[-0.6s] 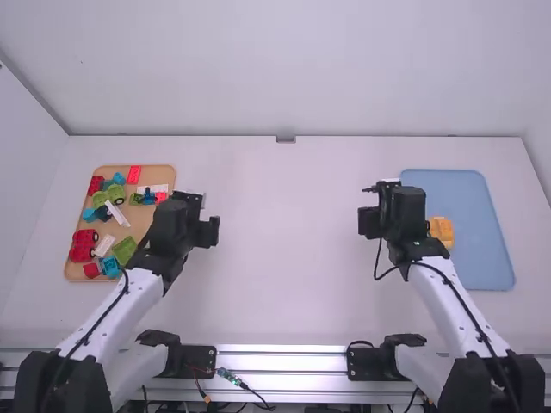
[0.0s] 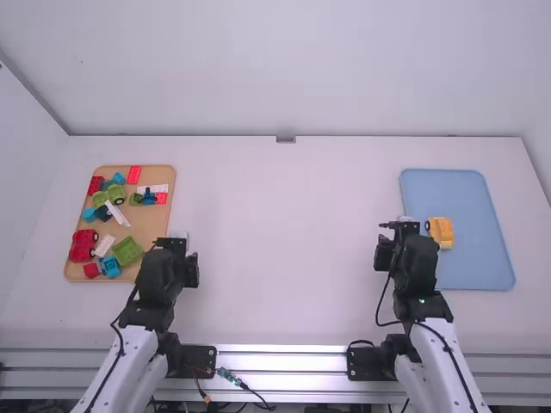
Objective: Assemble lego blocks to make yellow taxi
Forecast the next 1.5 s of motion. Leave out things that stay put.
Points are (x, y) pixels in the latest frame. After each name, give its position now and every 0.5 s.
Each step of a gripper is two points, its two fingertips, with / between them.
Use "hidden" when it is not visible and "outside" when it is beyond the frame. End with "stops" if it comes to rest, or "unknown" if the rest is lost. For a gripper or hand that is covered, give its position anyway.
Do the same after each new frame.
robot's left gripper: (183, 254)/(195, 255) (186, 252)/(187, 252) (182, 242)/(182, 242) (178, 237)/(178, 237)
robot's right gripper: (381, 235)/(395, 236) (384, 255)/(386, 255) (391, 244)/(391, 244) (396, 238)/(396, 238)

